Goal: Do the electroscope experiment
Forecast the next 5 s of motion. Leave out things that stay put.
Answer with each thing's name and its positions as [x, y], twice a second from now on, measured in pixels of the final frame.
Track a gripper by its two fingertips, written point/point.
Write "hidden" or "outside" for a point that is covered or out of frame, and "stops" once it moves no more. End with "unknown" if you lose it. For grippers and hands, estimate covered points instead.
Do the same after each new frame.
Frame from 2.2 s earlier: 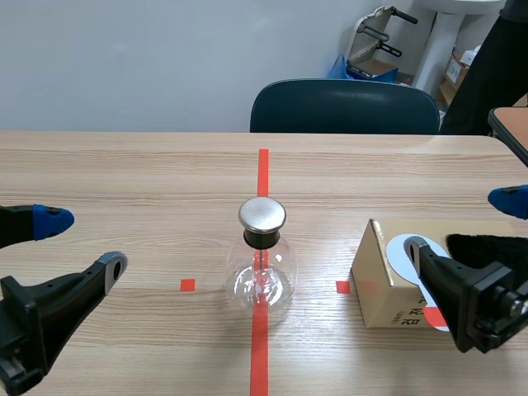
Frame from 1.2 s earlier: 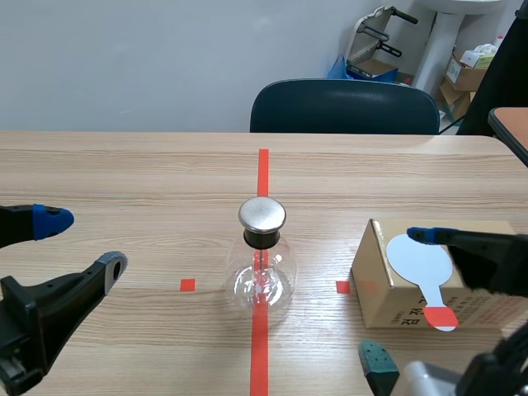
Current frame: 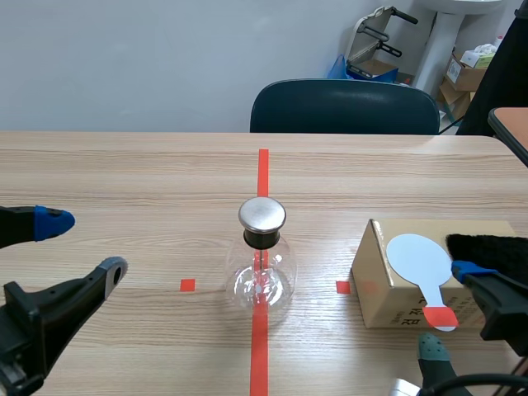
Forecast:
robot's left gripper: [78, 226]/[122, 260] [118, 267]/[151, 319] [91, 272]/[112, 326] [95, 306]/[108, 366] [95, 285]/[107, 340] stops
robot's right gripper: [423, 341]/[457, 277] [423, 341]/[456, 276] [440, 314]/[447, 301] [442, 308]/[443, 307] stops

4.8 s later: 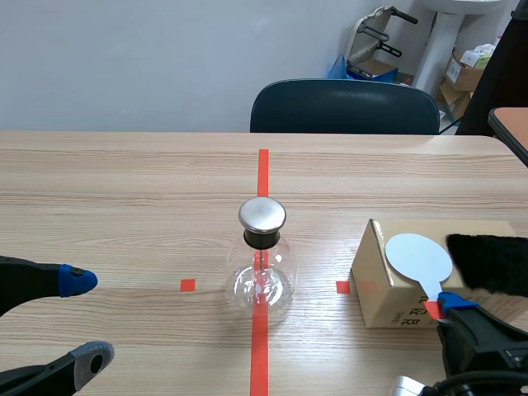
white paddle with red tape: [422, 268] [422, 268] [422, 268] [423, 268] [421, 258] [419, 206] [394, 174] [378, 183] [357, 192] stops
robot's left gripper: [94, 284]/[107, 340] [94, 284]/[107, 340] [94, 284]/[108, 339] [95, 278]/[115, 329] [129, 280]/[129, 281] [177, 285]/[177, 285] [210, 278]/[210, 278] stops
robot's right gripper: [442, 308]/[443, 307] [442, 308]/[443, 307] [442, 308]/[443, 307] [443, 308]/[444, 307] [441, 296]/[442, 295] [458, 231]/[458, 230] [408, 214]/[408, 212] [388, 222]/[389, 221] [368, 228]/[369, 227] [371, 231]/[371, 230] [372, 231]/[372, 230]

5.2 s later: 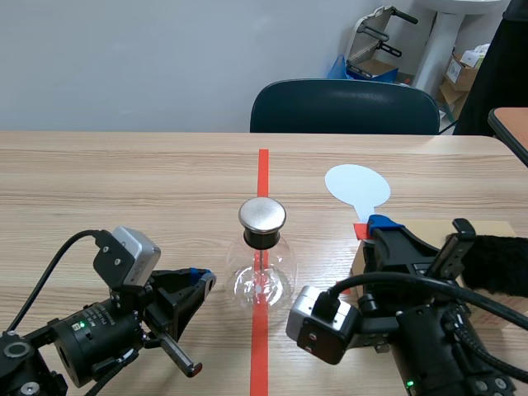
white paddle with red tape: [361, 196] [361, 196] [361, 196] [361, 196] [361, 196] [361, 196] [353, 196] [321, 200] [265, 215] [286, 206] [339, 197]
robot's right gripper: [372, 231]/[372, 230] [372, 231]/[372, 230] [372, 231]/[372, 230] [372, 231]/[372, 230] [372, 231]/[372, 230] [372, 231]/[372, 230] [369, 231]/[370, 230] [339, 236]/[339, 235] [287, 254]/[288, 252] [299, 245]/[300, 244] [378, 227]/[379, 226]

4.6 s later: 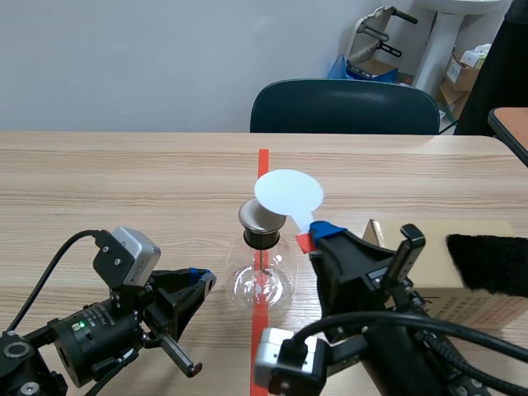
white paddle with red tape: [294, 203] [350, 196] [354, 194] [329, 197] [354, 194] [379, 192] [390, 191] stops
robot's right gripper: [315, 239]/[315, 238] [390, 227]/[391, 225] [367, 228]/[368, 227] [295, 248]/[295, 247] [300, 245]/[301, 244] [378, 227]/[378, 226] [399, 227]/[400, 226] stops

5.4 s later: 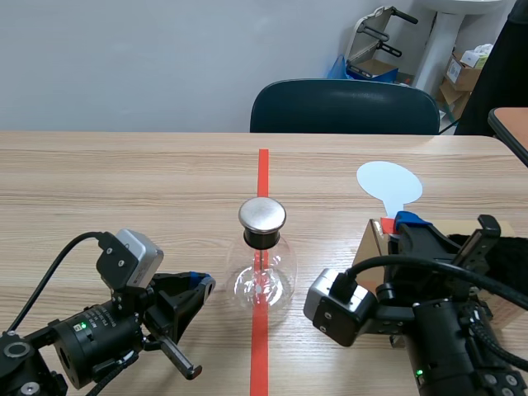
white paddle with red tape: [392, 191] [397, 182] [437, 170] [503, 207] [524, 213] [524, 253] [526, 274] [492, 280] [509, 280] [526, 280] [526, 280]
robot's left gripper: [211, 281]/[211, 281] [211, 277]/[211, 277] [163, 261]/[182, 283] [118, 294]/[133, 329] [108, 349]/outside [109, 334]/[111, 388] [127, 350]/outside [131, 333]/[138, 392] [132, 326]/[144, 380] stops
robot's right gripper: [399, 227]/[400, 226] [399, 218]/[399, 217] [446, 225]/[447, 224] outside outside outside outside [509, 329]/[510, 328] [508, 330]/[509, 330] [511, 331]/[511, 330] [512, 334]/[513, 333]

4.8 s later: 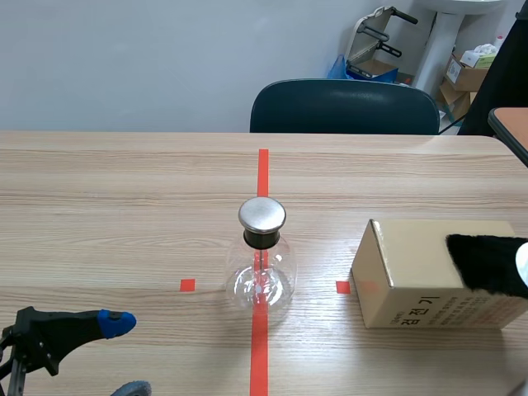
robot's left gripper: [132, 325]/[143, 378] [132, 325]/[143, 378] [132, 325]/[143, 378] [132, 325]/[143, 378] [132, 325]/[143, 378] [125, 323]/[135, 377] [123, 337]/[132, 394] [121, 333]/[129, 389] stops

